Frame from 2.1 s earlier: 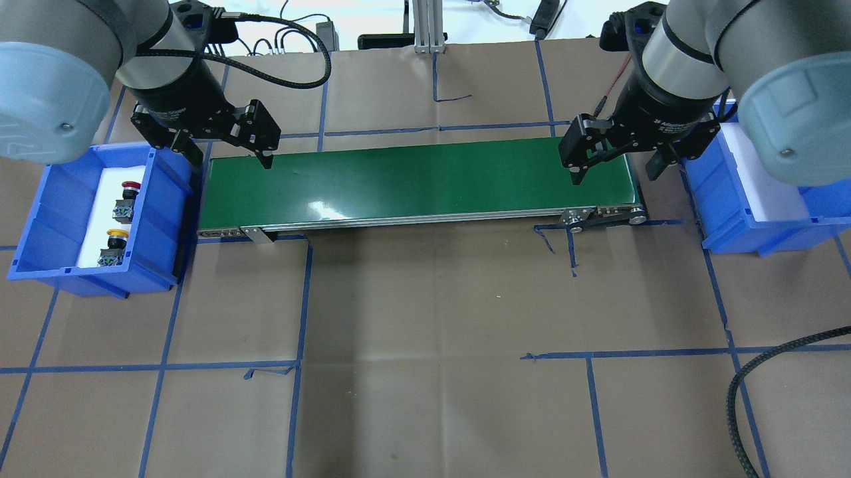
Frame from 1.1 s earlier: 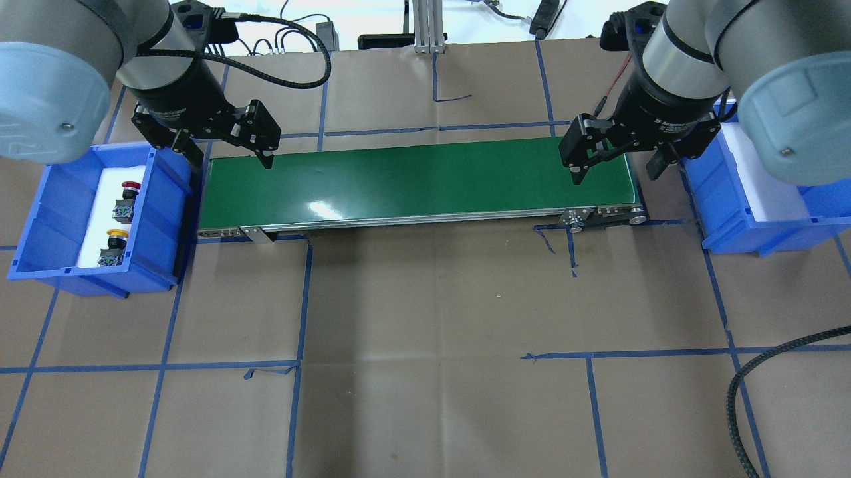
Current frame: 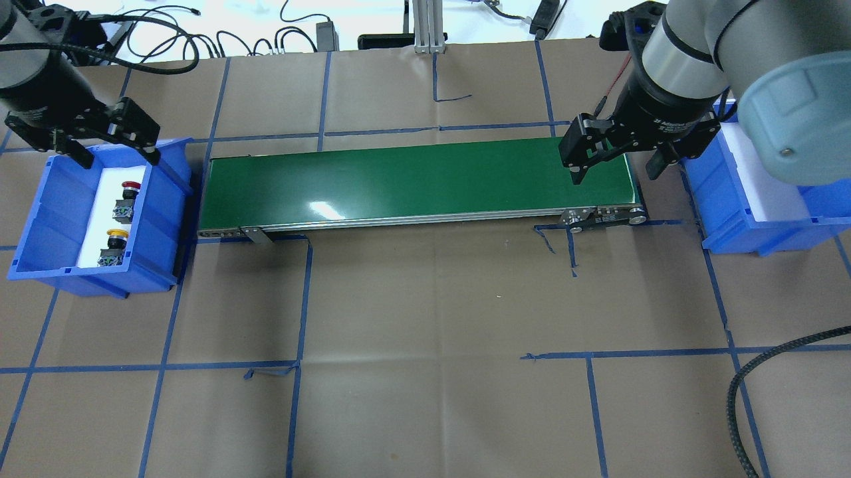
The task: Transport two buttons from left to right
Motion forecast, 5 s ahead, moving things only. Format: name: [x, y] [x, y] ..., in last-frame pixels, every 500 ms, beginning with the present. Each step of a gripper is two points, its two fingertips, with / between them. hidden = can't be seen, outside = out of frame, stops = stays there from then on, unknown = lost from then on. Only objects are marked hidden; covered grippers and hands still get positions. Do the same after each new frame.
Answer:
yellow push button: [114, 247] [114, 247] [114, 247] [114, 247] [114, 247] [113, 246] [109, 244] [104, 242] [89, 233] [49, 206] [52, 187]
robot's left gripper: [75, 167]/[136, 164] outside/[42, 202] outside/[39, 224] [27, 234]/[79, 231] [64, 243]/[112, 242] [87, 253]/[132, 251] [95, 258]/[137, 256] [105, 259]/[131, 258] [91, 244]/[111, 244] [41, 218]/[63, 217] [41, 184]/[64, 183]

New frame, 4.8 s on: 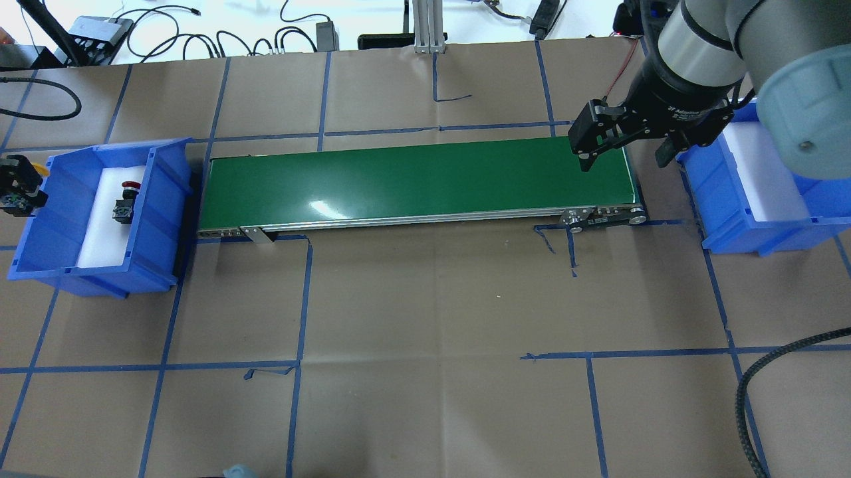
yellow push button: [25, 190] [100, 183] [174, 176] [249, 169] [260, 183] [272, 188] [279, 187] [296, 187] [307, 186] [318, 185] [328, 185]
robot's left gripper: [23, 196]/[46, 195] [100, 166]/[124, 165] [204, 159]/[226, 158] [245, 181]/[266, 179] [254, 196]/[274, 195] [237, 185]/[281, 184] [204, 155]/[257, 152] [164, 133]/[222, 129] [99, 143]/[154, 139] [44, 162]/[96, 158] [46, 173]/[95, 170]

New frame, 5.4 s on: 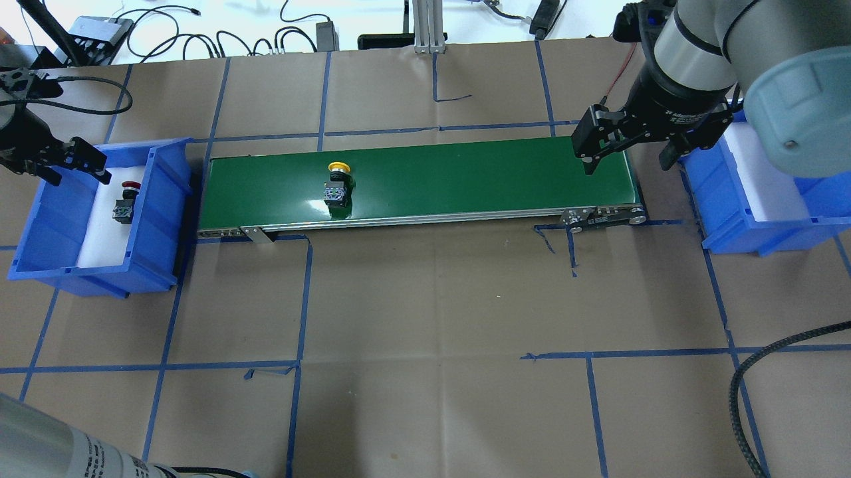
yellow push button: [336, 185] [348, 184] [361, 183] [371, 183] [382, 182] [390, 181] [400, 181] [411, 180] [422, 179] [435, 178] [446, 178]
red push button: [126, 202] [126, 202] [126, 202] [125, 199] [120, 190] [91, 165] [81, 152] [96, 140] [159, 141] [209, 160] [227, 181]
robot's left gripper: [63, 182]/[110, 181] [92, 203]/[135, 202] [105, 209]/[147, 208] [112, 208]/[147, 207] [115, 197]/[134, 197] [76, 168]/[96, 168] [48, 156]/[71, 155] [93, 147]/[116, 146] [164, 141]/[188, 138] [201, 168]/[224, 165] [219, 189]/[240, 186]

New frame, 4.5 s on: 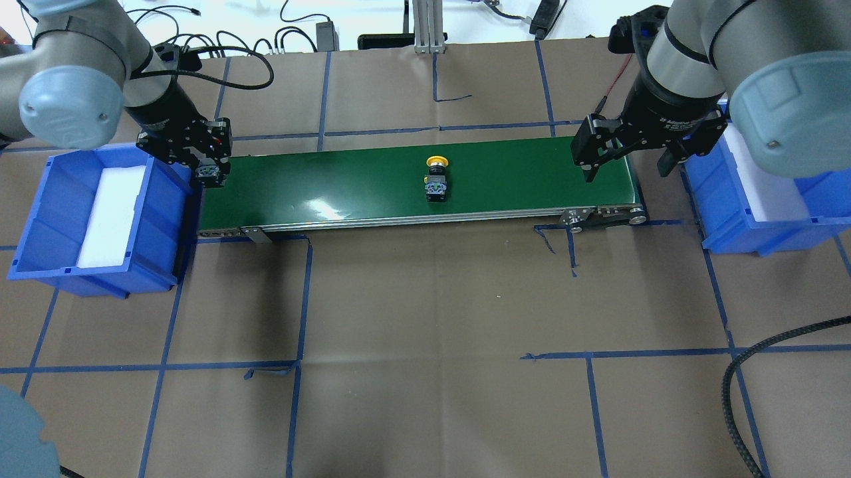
yellow push button: [436, 178] [448, 178] [459, 177] [469, 176] [481, 175] [494, 175] [505, 174] [519, 173] [532, 173] [543, 172] [554, 171]
red push button: [211, 163] [227, 181] [235, 186] [241, 187] [251, 189] [264, 188] [275, 187] [288, 187] [301, 186] [311, 185] [321, 185]
robot's left gripper: [203, 171]/[226, 168] [220, 190]/[241, 187] [226, 193]/[247, 191] [225, 194]/[252, 190] [205, 176]/[252, 170] [208, 168]/[259, 163] [206, 183]/[264, 178] [194, 198]/[256, 192] [186, 178]/[250, 173] [190, 166]/[253, 161] [198, 170]/[261, 166]
robot's right gripper: [590, 176]/[658, 171] [590, 176]/[658, 172] [589, 178]/[658, 174] [588, 179]/[656, 174] [588, 179]/[656, 175] [588, 179]/[655, 174] [583, 168]/[649, 164] [563, 140]/[620, 136] [542, 147]/[593, 145] [534, 147]/[582, 145] [531, 154]/[578, 151]

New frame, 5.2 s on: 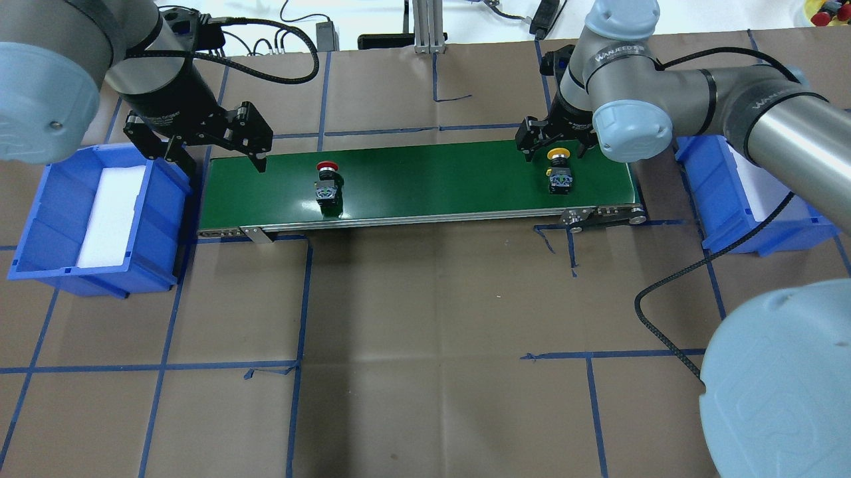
yellow push button: [560, 171] [566, 172] [603, 155] [644, 135] [737, 128] [790, 145] [819, 163] [792, 186] [771, 202] [762, 206] [762, 206]
red push button: [327, 185] [342, 183] [354, 183] [367, 182] [379, 181] [390, 180] [402, 179] [416, 179] [427, 178] [438, 178] [454, 176]
robot's right gripper: [532, 161]/[579, 158] [537, 174]/[581, 171] [561, 172]/[582, 170] [624, 138]/[648, 137] [721, 126]/[745, 123] [798, 146]/[822, 145] [809, 166]/[831, 162] [775, 185]/[795, 183] [753, 209]/[772, 208] [743, 206]/[772, 205] [752, 171]/[799, 165]

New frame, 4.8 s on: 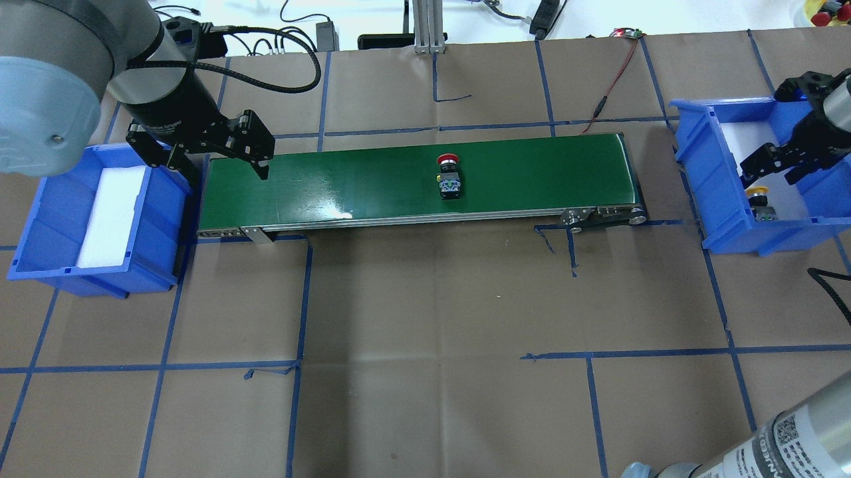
red push button: [449, 177] [461, 175] [474, 175] [488, 174] [498, 173] [508, 173] [522, 171] [534, 171] [547, 171] [558, 170] [562, 169]
robot's right gripper: [746, 182]/[791, 178] [764, 155]/[814, 150] [804, 94]/outside [694, 63]/[759, 60] [607, 49]/[671, 36] [526, 77]/[583, 70] [514, 104]/[566, 101] [521, 130]/[569, 128] [530, 155]/[577, 154] [535, 167]/[580, 166] [553, 165]/[574, 165]

